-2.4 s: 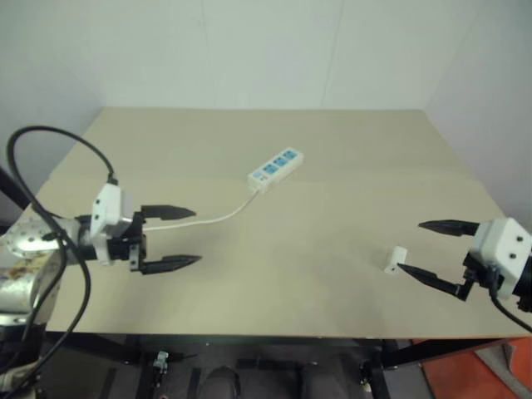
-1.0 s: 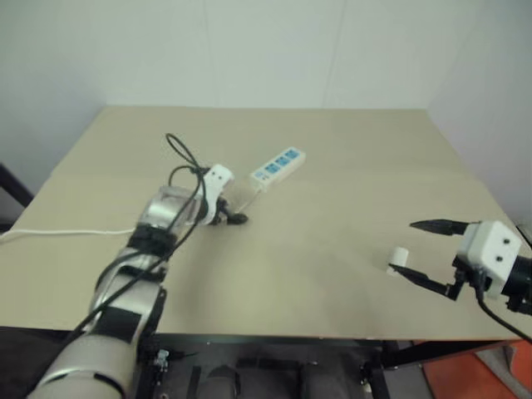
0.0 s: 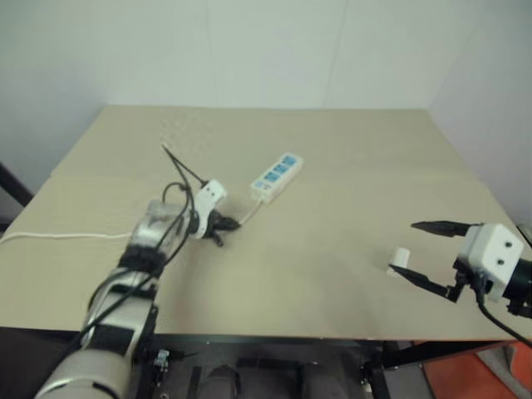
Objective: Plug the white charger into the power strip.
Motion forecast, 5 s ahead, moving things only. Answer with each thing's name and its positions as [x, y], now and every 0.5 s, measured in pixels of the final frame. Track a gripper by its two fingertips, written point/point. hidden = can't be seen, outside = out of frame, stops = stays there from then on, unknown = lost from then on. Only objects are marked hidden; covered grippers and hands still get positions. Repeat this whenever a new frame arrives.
white and blue power strip: [277, 177] [273, 194] [269, 206] [267, 214] [271, 215] [274, 216] [277, 224] [281, 254] [287, 267] stops
left gripper: [238, 222]/[241, 225] [237, 218]/[244, 231] [235, 206]/[249, 228] [234, 200]/[253, 226] [241, 207]/[260, 230] [248, 214]/[268, 234] [253, 222]/[270, 242] [257, 237]/[263, 269] [265, 249]/[269, 281] stops
right gripper: [411, 225]/[389, 264] [408, 227]/[387, 267] [404, 230]/[384, 269] [401, 231]/[383, 271] [401, 229]/[382, 268] [400, 226]/[381, 266] [399, 222]/[379, 262] [396, 221]/[379, 262] [391, 235]/[389, 276] [391, 247]/[415, 280] [381, 251]/[413, 275]

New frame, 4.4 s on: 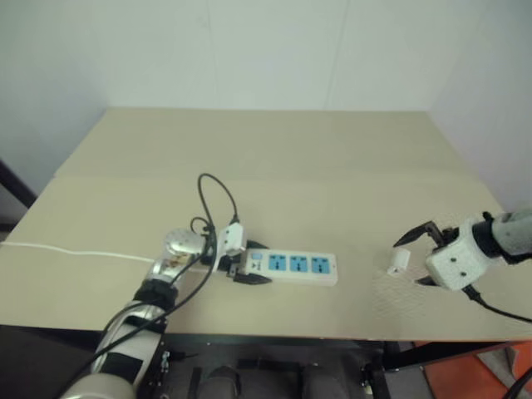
white charger: [397, 261] [397, 261] [397, 261] [394, 262] [373, 263] [336, 247] [293, 219] [279, 238] [273, 242] [272, 245] [272, 247]
right gripper: [393, 246]/[415, 281] [383, 250]/[414, 276] [375, 254]/[412, 273] [378, 261]/[404, 270] [363, 261]/[375, 271] [326, 239]/[329, 254] [287, 207]/[280, 223] [273, 225]/[266, 240] [268, 231]/[260, 246] [267, 233]/[260, 248] [267, 236]/[260, 251]

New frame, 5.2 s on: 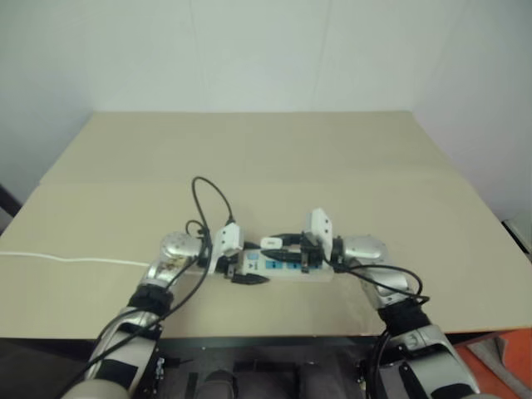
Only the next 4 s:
left gripper: [264, 248]/[270, 279] [264, 248]/[270, 280] [266, 248]/[271, 281] [268, 249]/[273, 282] [266, 250]/[271, 283] [266, 250]/[271, 283] [260, 248]/[263, 282] [253, 246]/[252, 281] [245, 244]/[242, 280]
right gripper: [267, 237]/[260, 252] [267, 237]/[261, 253] [271, 238]/[264, 253] [274, 239]/[268, 255] [271, 241]/[265, 257] [271, 241]/[266, 257] [286, 236]/[281, 257] [306, 229]/[301, 258] [325, 222]/[320, 259]

